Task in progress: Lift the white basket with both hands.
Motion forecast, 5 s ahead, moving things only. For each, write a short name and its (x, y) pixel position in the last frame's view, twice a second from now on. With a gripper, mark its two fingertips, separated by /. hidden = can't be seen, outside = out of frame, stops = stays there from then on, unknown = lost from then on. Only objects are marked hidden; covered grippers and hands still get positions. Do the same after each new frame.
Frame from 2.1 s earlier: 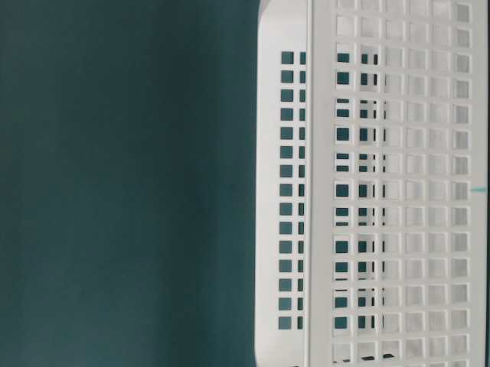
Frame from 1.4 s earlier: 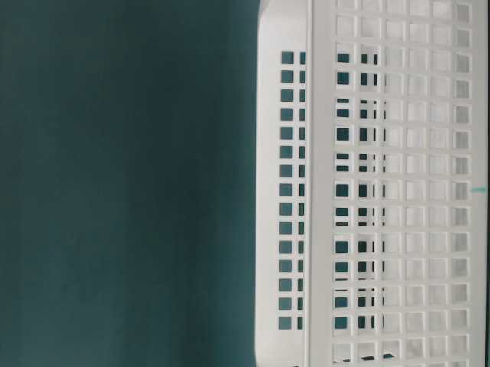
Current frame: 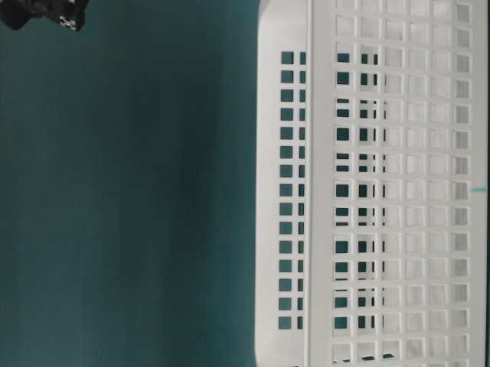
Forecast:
white plastic basket: (371, 186) (371, 186) (371, 186) (371, 186) (371, 187) (371, 190) (348, 185) (254, 183) (143, 183) (32, 182) (3, 178)
left gripper: outside outside (263, 365)/(263, 365) (323, 359)/(323, 361) (348, 359)/(348, 362) (346, 364)/(346, 365) (316, 357)/(316, 365) outside outside outside outside
right gripper: outside outside (299, 19)/(299, 16) (331, 35)/(331, 31) (348, 31)/(347, 25) (355, 15)/(353, 5) (329, 4)/(327, 0) outside outside outside outside

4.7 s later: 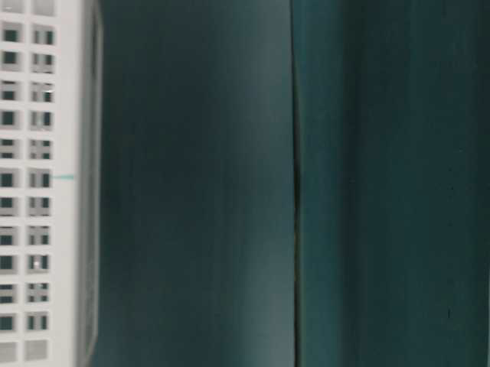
white plastic basket: (8, 178) (0, 177) (0, 180) (79, 183) (162, 186) (261, 187) (346, 188) (356, 188) (365, 187) (368, 189) (369, 192)
left gripper: outside outside outside outside (141, 365)/(141, 365) (237, 365)/(237, 365) (320, 364)/(320, 365) (331, 365)/(331, 365) (342, 365)/(342, 365) (344, 353)/(344, 355) (344, 336)/(344, 340)
right gripper: outside outside outside outside (137, 8)/(136, 0) (240, 7)/(238, 0) (329, 7)/(327, 0) (341, 6)/(340, 0) (354, 5)/(352, 0) (362, 13)/(361, 9) (368, 24)/(368, 20)

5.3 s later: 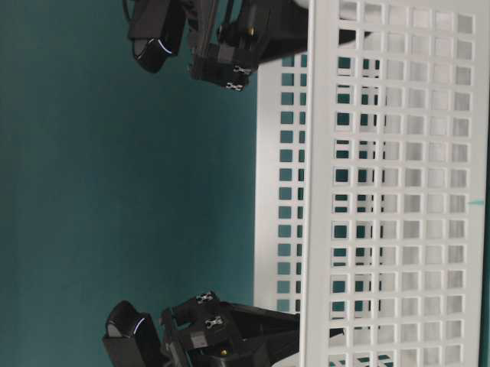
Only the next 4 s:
left gripper: (344, 326)/(344, 330) (310, 320)/(310, 325) (205, 338)/(205, 343) outside outside outside outside outside outside
right gripper: (372, 31)/(372, 28) (327, 21)/(327, 16) (224, 10)/(224, 5) (113, 50)/(173, 6) (57, 13)/(109, 0) outside outside outside outside

